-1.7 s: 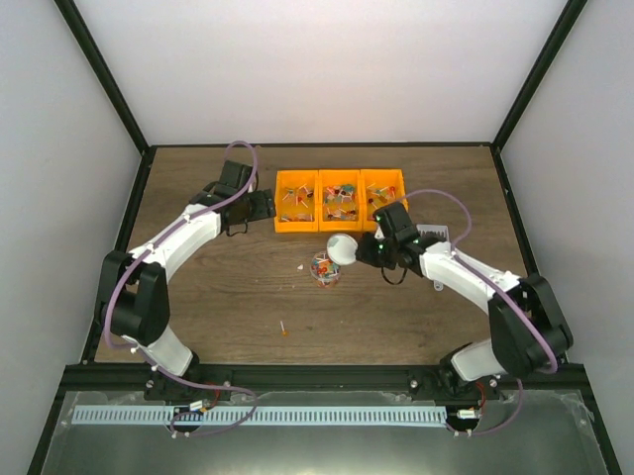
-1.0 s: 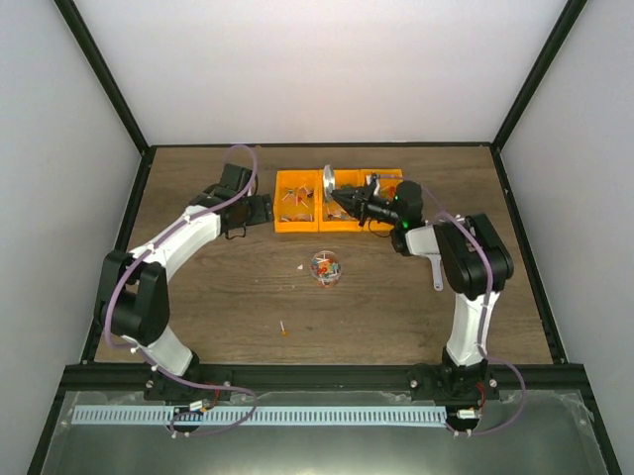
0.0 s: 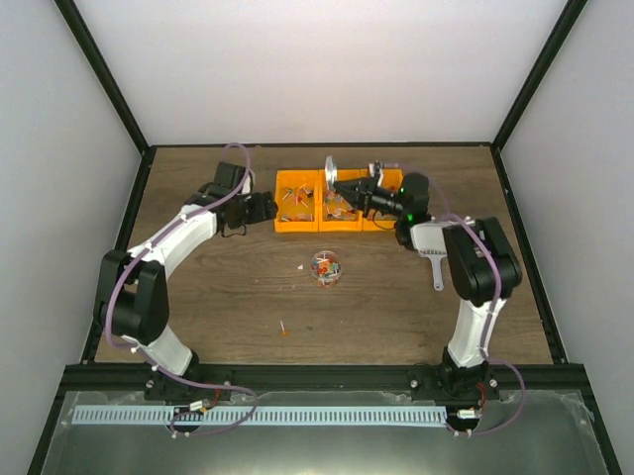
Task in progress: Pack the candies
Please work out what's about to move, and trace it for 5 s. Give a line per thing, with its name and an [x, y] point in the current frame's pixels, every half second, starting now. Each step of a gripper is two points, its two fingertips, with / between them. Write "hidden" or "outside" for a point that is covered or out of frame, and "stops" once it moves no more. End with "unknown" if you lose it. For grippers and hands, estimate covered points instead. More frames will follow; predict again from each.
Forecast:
round metal lid: [331, 173] [330, 184] [329, 199] [327, 209] [321, 210] [318, 211] [318, 211] [318, 211] [319, 212] [320, 215] [316, 220]
robot's left gripper: [251, 215]/[278, 208] [285, 223]/[292, 203] [315, 243]/[310, 211] [320, 227]/[307, 198] [322, 225]/[310, 195] [323, 222]/[310, 192] [323, 221]/[311, 193] [323, 221]/[311, 194] [323, 220]/[311, 194] [324, 225]/[315, 196] [319, 221]/[323, 193]
robot's right gripper: [335, 185]/[335, 185] [334, 205]/[334, 205] [332, 201]/[332, 201] [330, 205]/[330, 205] [322, 204]/[322, 204] [318, 205]/[318, 205] [318, 206]/[318, 206] [318, 206]/[318, 206] [322, 204]/[321, 203] [351, 201]/[350, 202] [357, 195]/[357, 195]

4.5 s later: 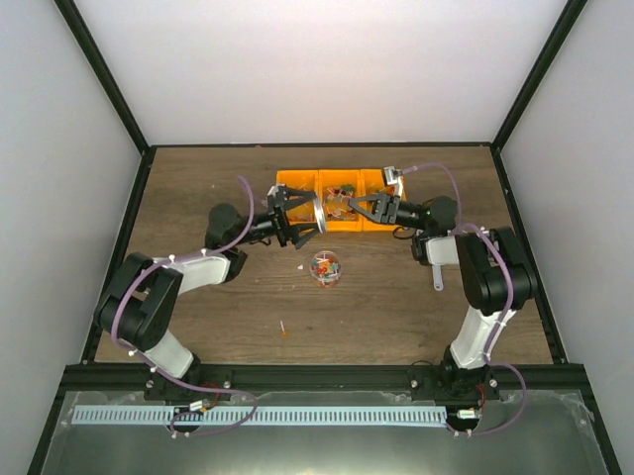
round metal lid: [320, 215] [316, 220] [312, 226] [316, 239] [321, 255] [323, 263] stops
robot's left gripper: [324, 225]/[316, 196] [318, 221]/[323, 193] [299, 225]/[320, 208] [299, 235]/[329, 231] [306, 250]/[338, 256] [310, 256]/[341, 266] [316, 256]/[346, 268] [313, 254]/[342, 267] stops
robot's right gripper: [352, 201]/[351, 201] [357, 195]/[357, 194] [377, 198]/[379, 198] [382, 202]/[384, 202] [387, 206]/[389, 207] [392, 209]/[394, 210] [403, 215]/[406, 216] [403, 219]/[406, 221] stops

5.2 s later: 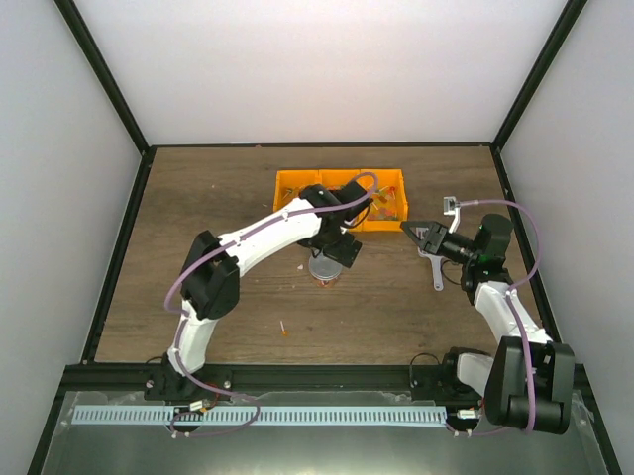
robot's left gripper: [314, 246]/[347, 261] [285, 234]/[314, 240] [268, 242]/[301, 245] [255, 228]/[290, 222] [240, 236]/[273, 224] [242, 239]/[274, 227] [241, 243]/[274, 231] [242, 244]/[274, 232] [242, 244]/[274, 233] [243, 245]/[275, 235] [259, 238]/[292, 240]
robot's right gripper: [402, 224]/[405, 225] [374, 238]/[378, 239] [327, 246]/[329, 246] [299, 238]/[312, 235] [314, 257]/[327, 253] [314, 261]/[329, 256] [318, 265]/[333, 260] [320, 266]/[335, 260] [317, 267]/[332, 261] [314, 264]/[331, 257] [331, 219]/[351, 217]

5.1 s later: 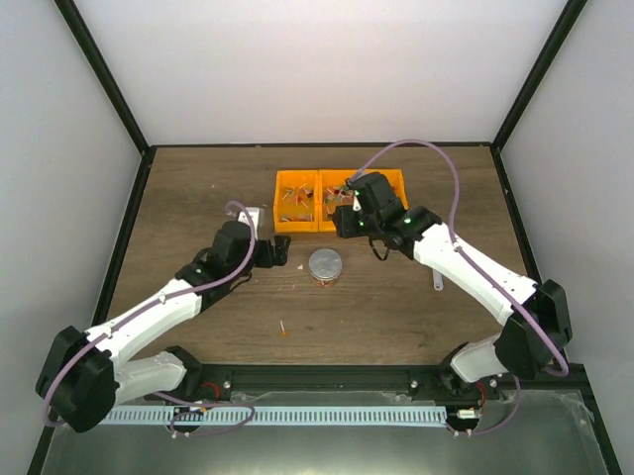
robot's left gripper: [259, 237]/[292, 239] [254, 239]/[288, 238] [268, 267]/[296, 279] [288, 274]/[312, 295] [307, 269]/[327, 294] [317, 260]/[335, 286] [319, 262]/[336, 285] [319, 264]/[335, 286] [318, 265]/[334, 287] [319, 265]/[334, 287] [324, 265]/[338, 288]
robot's right gripper: [334, 217]/[353, 215] [337, 218]/[355, 216] [342, 222]/[359, 221] [343, 221]/[360, 221] [345, 220]/[361, 222] [341, 226]/[356, 228] [339, 229]/[350, 231] [330, 247]/[335, 248] [328, 252]/[332, 252] [332, 253]/[332, 253] [339, 255]/[339, 255]

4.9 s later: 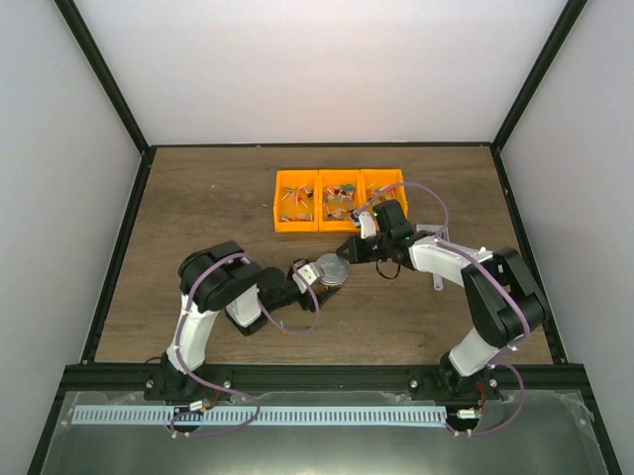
robot's right gripper: [338, 255]/[338, 255] [348, 266]/[348, 266] [347, 258]/[355, 258] [342, 251]/[348, 251] [334, 251]/[340, 250] [334, 253]/[336, 253] [340, 260]/[340, 260] [352, 274]/[352, 274] [353, 273]/[356, 273] [345, 254]/[349, 254] [336, 255]/[339, 254]

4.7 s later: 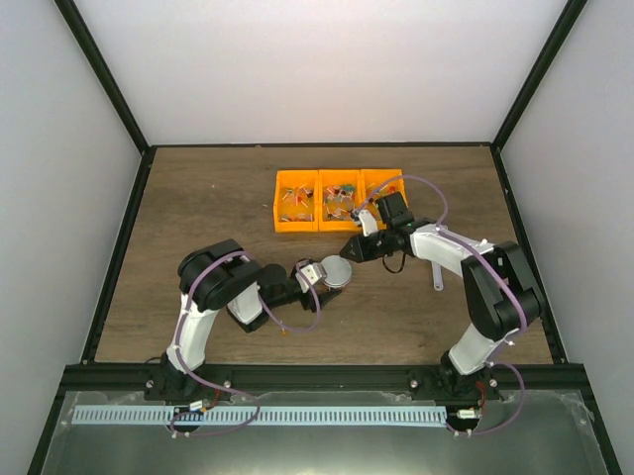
robot's right gripper: [341, 255]/[344, 254] [336, 254]/[337, 254] [339, 260]/[341, 260] [348, 268]/[348, 268] [355, 277]/[356, 277] [342, 259]/[347, 258] [340, 262]/[344, 261] [340, 262]/[344, 261] [340, 263]/[343, 262] [341, 262]/[342, 262] [344, 266]/[344, 266]

